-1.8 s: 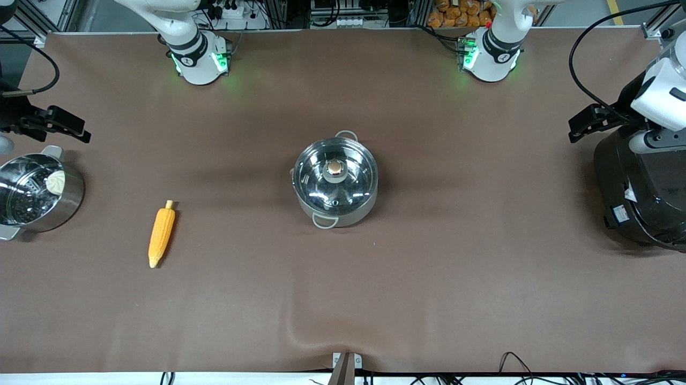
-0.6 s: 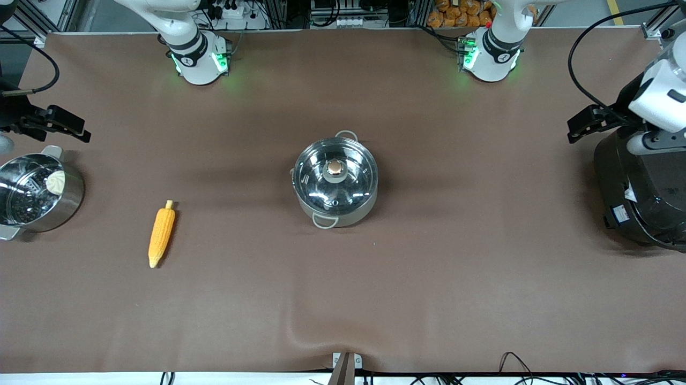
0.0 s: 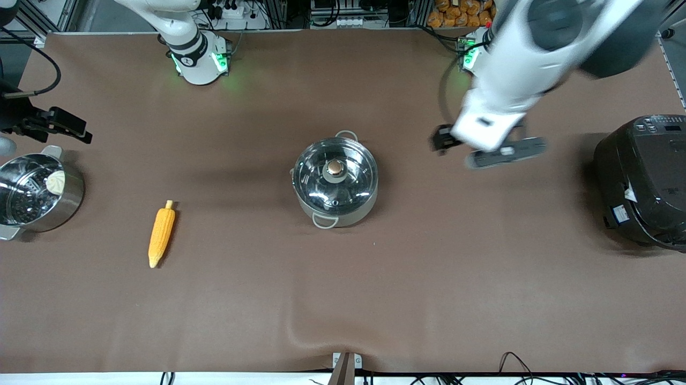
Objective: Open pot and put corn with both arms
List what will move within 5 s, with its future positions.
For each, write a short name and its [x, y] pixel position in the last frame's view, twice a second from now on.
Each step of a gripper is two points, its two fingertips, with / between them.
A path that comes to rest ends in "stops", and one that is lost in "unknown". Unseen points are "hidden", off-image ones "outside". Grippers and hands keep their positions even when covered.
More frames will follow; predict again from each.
yellow corn cob: [162, 234] [162, 234] [162, 234] [162, 234] [162, 234] [162, 234] [164, 235] [191, 223] [222, 210] [255, 196] [296, 182]
glass pot lid with knob: [336, 174] [336, 174] [336, 174] [336, 174] [336, 174] [336, 174] [336, 174] [385, 182] [440, 191] [478, 198] [471, 202]
robot's left gripper: [440, 152]/[480, 143] [358, 167]/[389, 151] [334, 174]/[361, 155] [327, 178]/[353, 160] [327, 179]/[351, 162] [329, 177]/[344, 166] [330, 177]/[343, 168] [366, 179]/[382, 168] [447, 189]/[464, 179] [477, 207]/[492, 198] [466, 209]/[479, 201]
robot's right gripper: [49, 139]/[90, 140] [76, 169]/[112, 171] [114, 196]/[145, 198] [137, 211]/[165, 213] [142, 224]/[169, 226] [153, 228]/[174, 229] [158, 229]/[171, 230] [157, 229]/[169, 228] [189, 206]/[202, 202] [251, 180]/[264, 173] [299, 175]/[309, 166]

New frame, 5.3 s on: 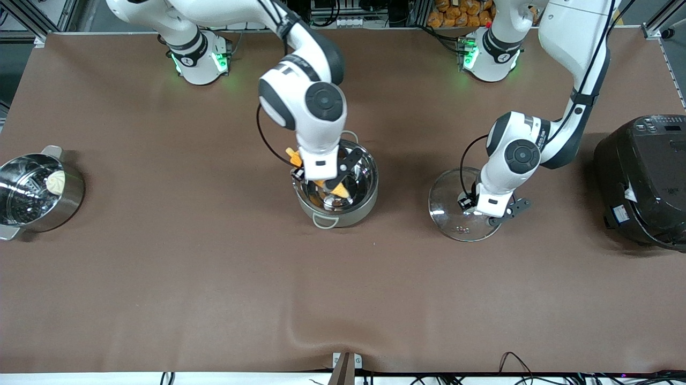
yellow corn cob: [318, 174] [332, 175] [338, 176] stops
robot's left gripper: [465, 208]/[478, 200] [467, 209]/[481, 201] [477, 216]/[503, 202] [542, 197]/[580, 184] [561, 185]/[604, 175] [567, 170]/[611, 163] [562, 167]/[605, 161] [577, 165]/[622, 161] [573, 162]/[618, 159] [571, 152]/[617, 149] [573, 151]/[619, 148]
robot's right gripper: [306, 177]/[315, 167] [320, 180]/[327, 170] [327, 180]/[333, 171] [325, 183]/[336, 168] [321, 189]/[338, 167] [283, 192]/[309, 172] [191, 199]/[228, 185] [96, 162]/[140, 157] [57, 145]/[100, 143] [48, 139]/[93, 140] [44, 134]/[87, 139]

